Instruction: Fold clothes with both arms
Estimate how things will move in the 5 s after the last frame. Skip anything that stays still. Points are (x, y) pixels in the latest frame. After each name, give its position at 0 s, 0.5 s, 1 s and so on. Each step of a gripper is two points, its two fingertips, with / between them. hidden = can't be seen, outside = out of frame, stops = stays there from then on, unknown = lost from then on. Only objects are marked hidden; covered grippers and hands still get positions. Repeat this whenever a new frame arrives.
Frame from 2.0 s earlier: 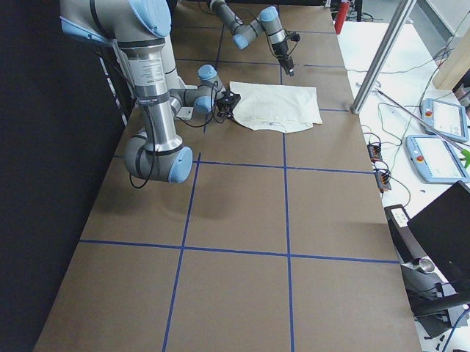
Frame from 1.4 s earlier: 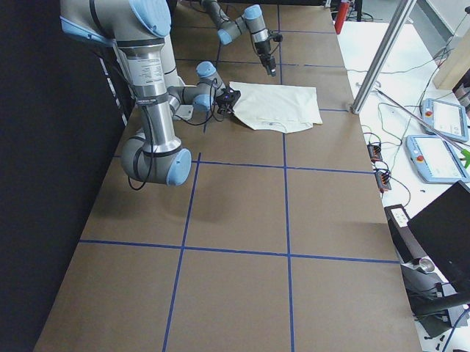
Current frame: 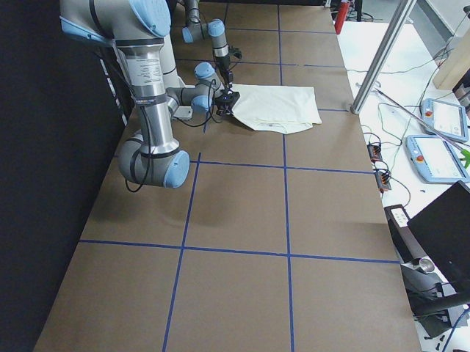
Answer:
cream white shirt: (276, 107) (274, 106) (272, 105) (265, 104) (261, 103) (266, 106) (271, 108) (273, 108) stops
robot's left gripper: (228, 85)/(231, 88) (228, 85)/(231, 88) (226, 77)/(226, 77) (214, 71)/(214, 71) (234, 64)/(234, 64) (259, 66)/(259, 66) (273, 75)/(273, 76) (285, 74)/(285, 75) (284, 73)/(285, 75) (277, 78)/(278, 78) (259, 86)/(259, 86)
robot's right gripper: (232, 114)/(232, 115) (232, 114)/(232, 114) (231, 110)/(231, 111) (220, 102)/(220, 102) (233, 100)/(233, 100) (264, 102)/(263, 102) (274, 109)/(274, 109) (283, 112)/(283, 113) (285, 113)/(285, 113) (296, 106)/(292, 112) (301, 96)/(293, 110)

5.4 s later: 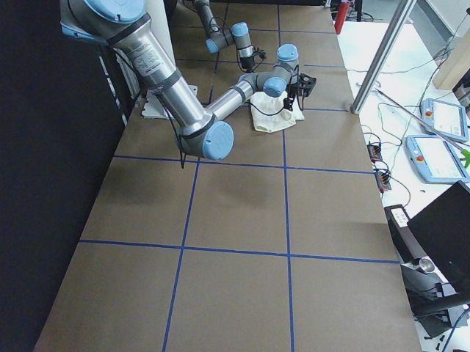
robot's left gripper: (255, 89)/(255, 89) (262, 85)/(262, 85) (264, 83)/(264, 83) (264, 78)/(264, 78) (269, 60)/(269, 60) (279, 29)/(279, 29) outside outside outside outside outside
robot's right gripper: (300, 96)/(291, 110) (299, 96)/(291, 110) (297, 96)/(289, 110) (297, 97)/(288, 110) (292, 114)/(284, 129) (290, 152)/(286, 170) (285, 188)/(286, 210) (259, 213)/(263, 239) (249, 219)/(250, 244) stops

